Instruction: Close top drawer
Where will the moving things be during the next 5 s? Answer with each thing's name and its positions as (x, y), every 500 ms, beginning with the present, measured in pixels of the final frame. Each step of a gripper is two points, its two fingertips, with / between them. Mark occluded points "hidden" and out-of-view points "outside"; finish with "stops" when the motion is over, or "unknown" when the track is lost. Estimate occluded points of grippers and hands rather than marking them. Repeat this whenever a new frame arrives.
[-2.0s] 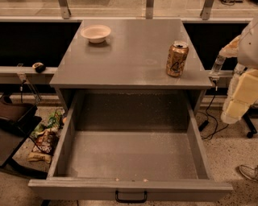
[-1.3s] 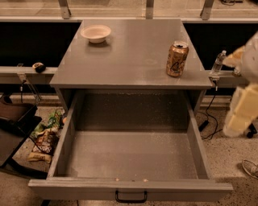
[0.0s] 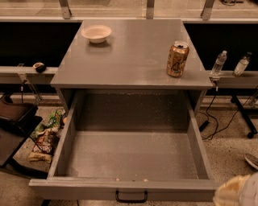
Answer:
grey drawer with black handle: (131, 145) (131, 145) (131, 145) (131, 145) (131, 145) (131, 144) (131, 142) (131, 137) (131, 128) (132, 120) (132, 111)
robot gripper with yellow fingers: (214, 195)/(214, 200) (215, 204)/(216, 204) outside outside outside outside (157, 199)/(156, 204) (162, 192)/(161, 197) (159, 179)/(158, 184) (150, 166)/(149, 170) (142, 152)/(141, 156)

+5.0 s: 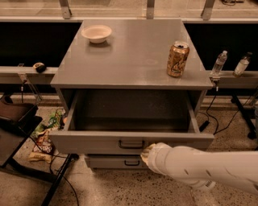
grey drawer with black handle: (132, 111) (132, 100) (132, 100) (132, 94) (132, 90) stops
robot gripper with yellow fingers: (142, 152)/(141, 156) (132, 142)/(132, 145) (133, 140)/(133, 144) (133, 132)/(133, 135) (135, 128)/(134, 131) (139, 126)/(139, 129) (150, 127)/(150, 130) (154, 115)/(153, 119) (155, 113)/(154, 116) (156, 115)/(155, 119) (166, 120)/(166, 125)

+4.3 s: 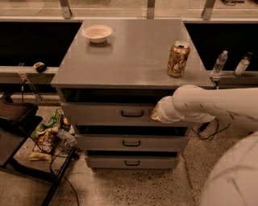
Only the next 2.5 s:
robot gripper with yellow fingers: (152, 114)/(152, 117) (163, 119)/(163, 123) (173, 124)/(174, 128) (180, 126)/(182, 134) (179, 126)/(183, 139) (178, 125)/(185, 144)

